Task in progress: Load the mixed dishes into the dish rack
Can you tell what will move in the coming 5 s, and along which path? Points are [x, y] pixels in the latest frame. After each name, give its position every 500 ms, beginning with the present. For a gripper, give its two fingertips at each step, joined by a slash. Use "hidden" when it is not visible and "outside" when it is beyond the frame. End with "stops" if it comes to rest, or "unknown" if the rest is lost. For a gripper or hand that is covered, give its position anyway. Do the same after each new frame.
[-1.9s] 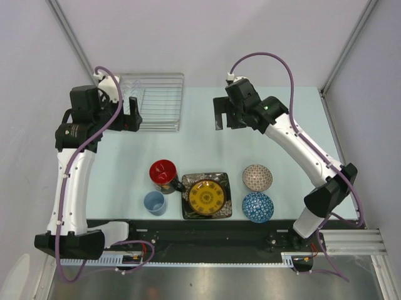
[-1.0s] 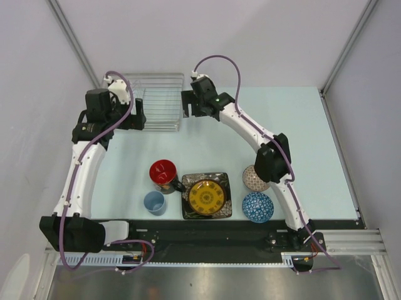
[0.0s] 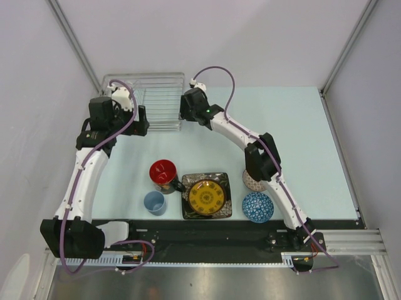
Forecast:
wire dish rack: [143, 102] [152, 104] [185, 104] [210, 109] [216, 113] [215, 109] [217, 111] [214, 115] [209, 117] stops
robot's left gripper: [127, 121]/[148, 124] [123, 119]/[145, 123] [121, 120]/[144, 123] [132, 120]/[152, 124] [155, 94]/[172, 99] [166, 104]/[181, 109] [164, 116]/[179, 122] [161, 123]/[175, 130] [158, 122]/[172, 129] [156, 124]/[170, 132] [157, 124]/[170, 132]
robot's right gripper: [182, 115]/[192, 115] [194, 112]/[194, 112] [231, 120]/[231, 120] [252, 135]/[252, 135] [261, 142]/[273, 146] [258, 131]/[274, 136] [260, 133]/[277, 139] [256, 134]/[276, 140] [251, 138]/[271, 142] [248, 134]/[268, 131] [236, 131]/[256, 128]

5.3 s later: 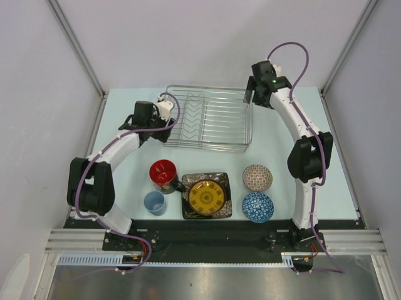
brown patterned bowl: [258, 178] [258, 178] [258, 178] [258, 178] [258, 178] [258, 178] [258, 178] [258, 178] [257, 178] [267, 171] [291, 153]
robot's left gripper: [157, 127]/[170, 135] [158, 129]/[171, 137] [156, 135]/[168, 142] [156, 136]/[167, 144] [157, 121]/[169, 129] [151, 116]/[165, 125] [138, 126]/[154, 136] [140, 140]/[156, 150] [164, 152]/[175, 164] [194, 171]/[204, 191] [226, 179]/[234, 200]
robot's right gripper: [250, 103]/[270, 107] [237, 114]/[255, 118] [244, 125]/[262, 130] [250, 131]/[269, 135] [252, 131]/[271, 136] [251, 122]/[271, 127] [236, 157]/[257, 154] [242, 175]/[260, 173] [237, 180]/[250, 179] [247, 177]/[247, 177] [281, 142]/[281, 142]

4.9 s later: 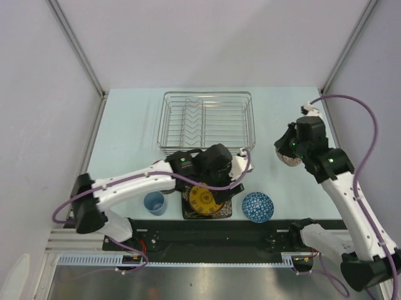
brown patterned bowl: [290, 153] [298, 154] [306, 154] [313, 152] [314, 154] [309, 154] [306, 158] [303, 160] [291, 155] [241, 140] [167, 129]
blue patterned bowl: [258, 207] [258, 207] [258, 207] [256, 206] [237, 161] [174, 96] [170, 99] [174, 106] [176, 110] stops
robot's left gripper: [221, 177]/[230, 199] [239, 187]/[248, 205] [246, 194]/[253, 206] [252, 202]/[252, 202] [236, 128]/[236, 128] [159, 87]/[159, 87] [162, 90]/[162, 90] [172, 100]/[172, 100] [168, 94]/[179, 109] [109, 68]/[138, 76] [118, 122]/[140, 126]
robot's right gripper: [277, 144]/[277, 144] [287, 145]/[287, 145] [295, 145]/[295, 145] [302, 143]/[302, 143] [302, 144]/[302, 144] [299, 144]/[299, 144] [295, 150]/[295, 150] [294, 151]/[294, 151] [285, 149]/[285, 149] [226, 123]/[226, 123] [160, 122]/[160, 122]

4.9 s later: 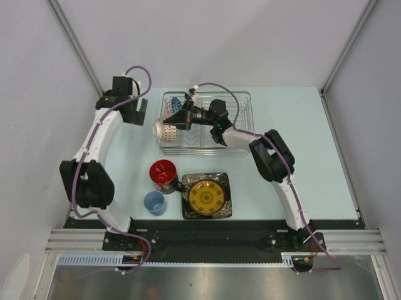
wire dish rack: [207, 122] [207, 122] [207, 122] [207, 122] [207, 122] [207, 123] [213, 123] [218, 125] [222, 127] stops
brown patterned bowl: [166, 130] [173, 126] [175, 130] [174, 132] [174, 132] [174, 132] [179, 133] [184, 134] [188, 136] stops
blue patterned bowl: [176, 109] [176, 109] [176, 109] [176, 109] [176, 109] [176, 109] [181, 111] [185, 113] [190, 113] stops
robot's left gripper: [114, 117]/[137, 121] [119, 120]/[141, 124] [119, 119]/[141, 123] [119, 121]/[141, 125] [120, 123]/[141, 127] [128, 117]/[148, 123] [138, 119]/[157, 126] [144, 120]/[163, 128] [148, 118]/[166, 127] [127, 99]/[150, 110] [175, 163]/[187, 183]
robot's right gripper: [165, 122]/[165, 122] [169, 119]/[169, 119] [173, 126]/[173, 126] [167, 125]/[175, 131] [185, 118]/[196, 122] [224, 116]/[239, 122] [229, 131]/[245, 137] [240, 135]/[257, 141] [248, 136]/[265, 143] [225, 159]/[243, 159] [221, 183]/[237, 183]

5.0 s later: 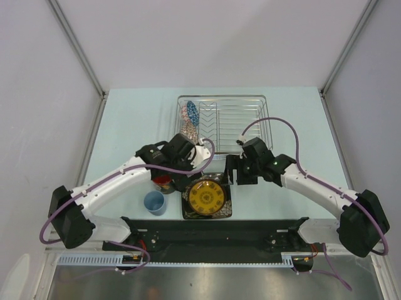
round yellow plate: [207, 197] [207, 197] [207, 197] [207, 197] [203, 199] [201, 199] [202, 198] [214, 182] [220, 139] [218, 98] hidden
robot's left gripper: [175, 163]/[186, 182] [192, 172]/[201, 193] [188, 181]/[195, 201] [188, 181]/[194, 202] [187, 182]/[192, 203] [198, 177]/[204, 198] [199, 168]/[206, 190] [180, 137]/[194, 155] [164, 129]/[180, 144] [176, 138]/[189, 152] [173, 137]/[187, 152]
robot's right gripper: [222, 183]/[237, 183] [216, 193]/[228, 193] [214, 194]/[227, 195] [215, 195]/[226, 196] [214, 195]/[223, 196] [214, 197]/[218, 197] [218, 196]/[218, 196] [231, 182]/[231, 182] [241, 131]/[241, 131] [237, 91]/[237, 91] [226, 93]/[226, 93]

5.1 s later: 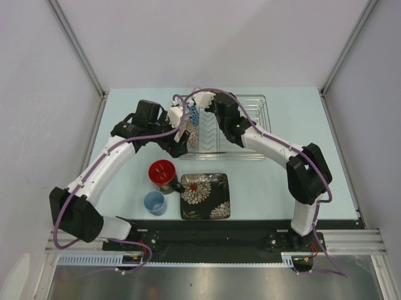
square black floral plate: [205, 196] [205, 196] [205, 196] [205, 196] [205, 196] [205, 196] [205, 196] [204, 196] [203, 194] [217, 187] [219, 166]
robot's left gripper: [173, 137]/[187, 151] [166, 133]/[181, 145] [159, 130]/[175, 142] [159, 130]/[175, 141] [158, 129]/[175, 141] [172, 141]/[185, 159] [180, 163]/[188, 184] [180, 161]/[187, 182] [178, 159]/[186, 180] [170, 148]/[182, 167] [163, 133]/[179, 148]
robot's right gripper: [225, 93]/[225, 93] [218, 97]/[218, 97] [214, 108]/[214, 108] [216, 111]/[217, 108] [216, 117]/[229, 101] [227, 143]/[247, 137] [228, 192]/[240, 197] [218, 195]/[225, 198] [218, 196]/[218, 196] [237, 188]/[237, 188] [242, 144]/[242, 144]

